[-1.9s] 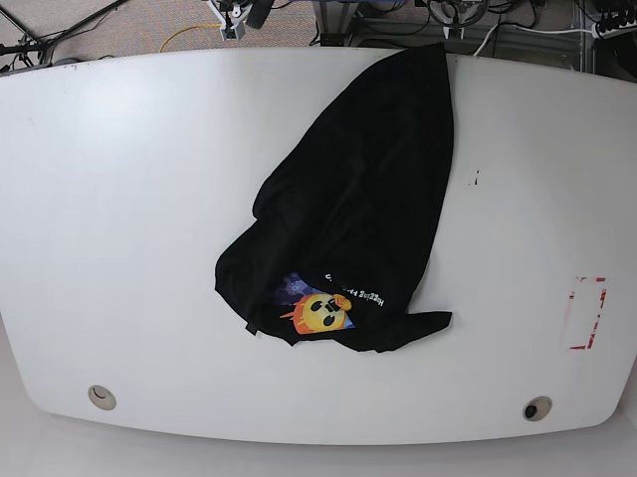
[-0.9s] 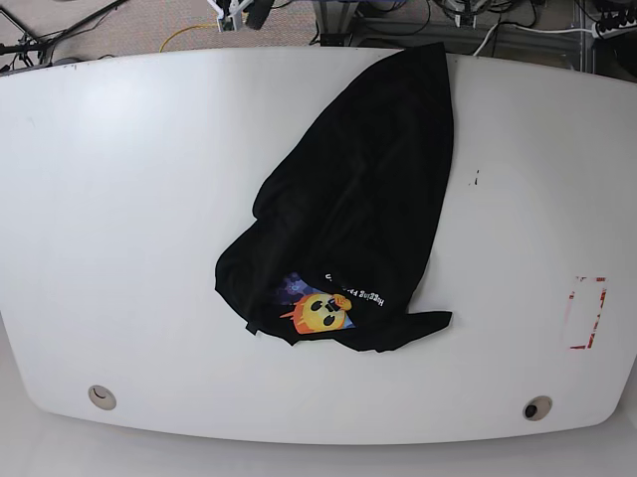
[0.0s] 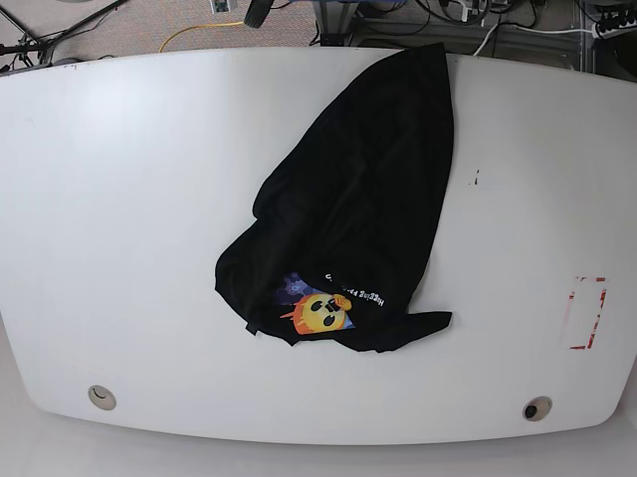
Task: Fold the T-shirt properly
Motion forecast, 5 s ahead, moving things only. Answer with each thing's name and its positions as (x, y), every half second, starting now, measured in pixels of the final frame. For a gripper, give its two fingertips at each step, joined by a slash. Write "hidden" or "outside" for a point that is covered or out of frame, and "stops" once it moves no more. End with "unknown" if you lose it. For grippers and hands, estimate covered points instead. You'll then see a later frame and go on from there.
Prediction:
robot's left gripper: (479, 13)/(450, 9) (485, 0)/outside (504, 2)/outside (507, 37)/(469, 28) (485, 72)/(432, 60) (469, 78)/(419, 69) (462, 89)/(416, 83) (455, 94)/(410, 89) (426, 104)/(382, 95) (410, 96)/(400, 94) (408, 94)/(406, 94)
robot's right gripper: outside outside outside (215, 16)/(199, 19) (206, 76)/(188, 80) (211, 101)/(184, 107) (228, 103)/(201, 111) (228, 147)/(200, 156) (278, 199)/(251, 213) (292, 230)/(266, 244) (242, 254)/(217, 258)

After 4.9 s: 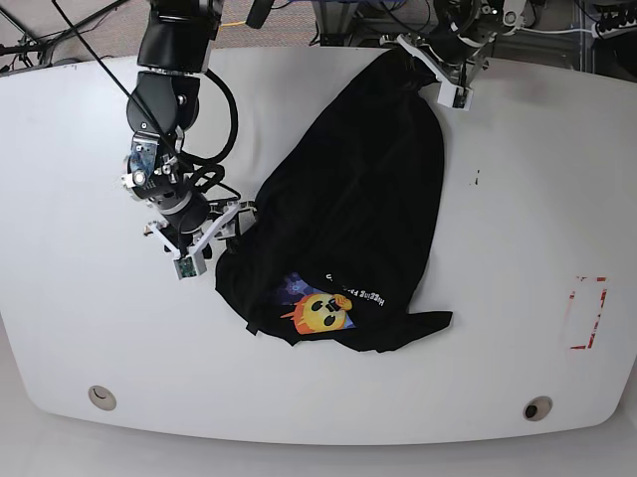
black printed T-shirt: (347, 221) (348, 221) (349, 221) (350, 221) (351, 222) (338, 235) (329, 255) (327, 276) (329, 297) (331, 318) (331, 299)
robot's left gripper: (408, 95)/(406, 95) (411, 95)/(409, 94) (411, 96)/(409, 95) (411, 96)/(409, 96) (416, 97)/(414, 96) (438, 123)/(436, 122) (489, 185)/(487, 185) (545, 260)/(544, 260) (606, 334)/(604, 334) (620, 341)/(619, 340) (583, 267)/(581, 267)
robot's right gripper: (243, 255)/(218, 260) (236, 275)/(210, 271) (222, 291)/(200, 281) (248, 288)/(228, 277) (238, 274)/(237, 274) (196, 293)/(195, 293) (146, 342)/(145, 342) (129, 409)/(127, 409) (119, 466)/(118, 466) (84, 442)/(82, 443) (104, 332)/(102, 332)

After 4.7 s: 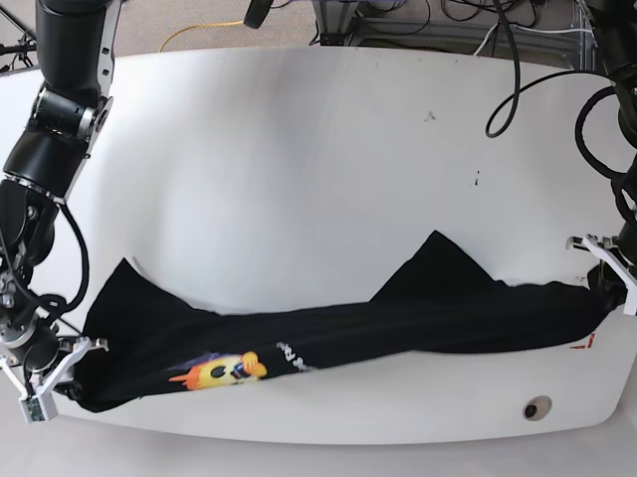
black printed T-shirt: (331, 326) (331, 282) (331, 237) (336, 215) (342, 209) (342, 209) (342, 209) (342, 209) (342, 209) (332, 216) (331, 258)
robot's left gripper: (607, 318)/(605, 318) (570, 237)/(568, 237) (560, 185)/(558, 184) (560, 144)/(558, 143) (560, 145)/(558, 144) (560, 145)/(558, 145) (559, 145)/(558, 145) (559, 145)/(558, 145) (559, 145)/(558, 145) (561, 161)/(559, 160) (567, 231)/(566, 231)
robot's right gripper: (81, 400)/(80, 400) (114, 282)/(112, 282) (119, 191)/(118, 191) (127, 156)/(124, 156) (138, 187)/(95, 191) (195, 253)/(152, 268) (241, 289)/(204, 301) (256, 289)/(222, 298) (258, 280)/(239, 287) (246, 286)/(244, 287) (184, 333)/(182, 334)

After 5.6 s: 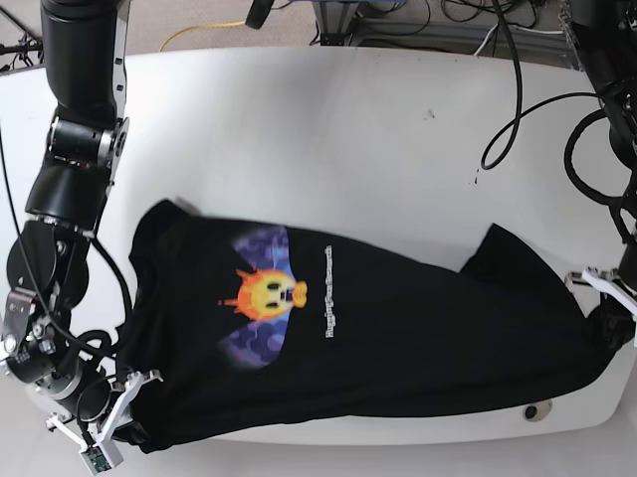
black printed T-shirt: (341, 331) (380, 388) (376, 407) (345, 340) (333, 265) (332, 237) (342, 212) (345, 215) (348, 219) (343, 216) (339, 215)
robot's left gripper: (608, 356)/(606, 355) outside outside (613, 369)/(611, 369) (578, 236)/(577, 236) (562, 167)/(560, 167) (562, 103)/(560, 102) (569, 130)/(567, 130) (574, 156)/(573, 156) (578, 170)/(553, 168) outside/(599, 210)
robot's right gripper: (144, 437)/(141, 438) outside outside (91, 402)/(88, 404) (118, 257)/(116, 259) (130, 193)/(127, 194) (138, 148)/(135, 149) (144, 142)/(141, 143) (150, 155)/(148, 156) stops

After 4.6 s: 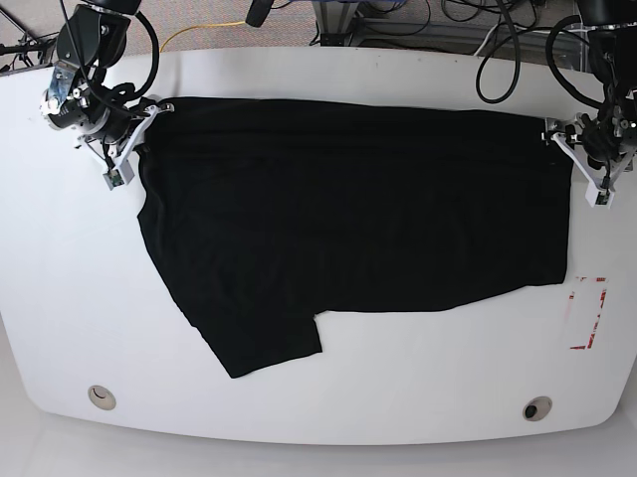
robot's left gripper: (586, 172)/(549, 168) outside/(612, 214) (597, 186)/(556, 168) (565, 158)/(525, 137) (568, 136)/(530, 117) (564, 137)/(533, 123) (554, 134)/(543, 129) (552, 132)/(551, 131) (582, 132)/(568, 126) (600, 156)/(573, 150) (575, 161)/(549, 151)
robot's right gripper: (153, 151)/(151, 151) (150, 152)/(148, 153) (155, 152)/(153, 153) (164, 154)/(155, 156) (149, 141)/(116, 145) (150, 128)/(119, 128) (150, 134)/(121, 134) (138, 131)/(136, 131) stops

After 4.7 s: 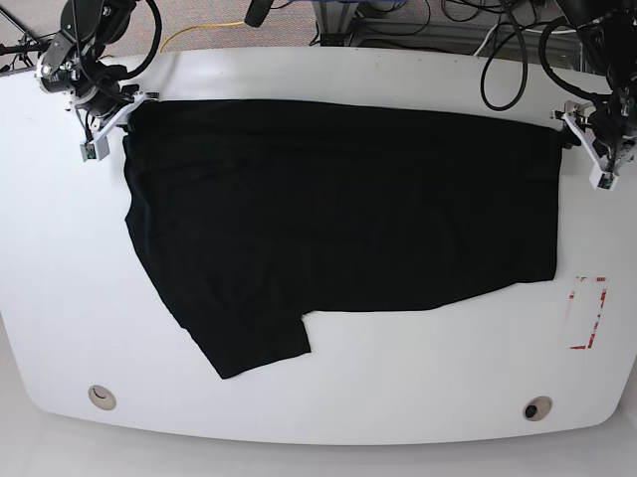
black printed T-shirt: (329, 215) (329, 215) (329, 215) (329, 215) (330, 215) (330, 203) (331, 182) (335, 173) (341, 175) stops
robot's left gripper: (593, 158)/(566, 150) (580, 160)/(553, 149) (584, 163)/(557, 151) (566, 165)/(540, 153) (557, 158)/(547, 153) (556, 137)/(555, 137) (566, 104)/(565, 104) (593, 113)/(570, 102) (632, 137)/(608, 127) (620, 155)/(597, 145) (613, 168)/(591, 158)
robot's right gripper: (139, 128)/(137, 128) (139, 128)/(137, 128) (139, 128)/(137, 128) (139, 131)/(136, 131) (139, 130)/(136, 130) (136, 127)/(134, 127) (129, 91)/(126, 91) (137, 95)/(113, 98) (136, 100)/(112, 103) (135, 119)/(109, 123) (125, 131)/(99, 136)

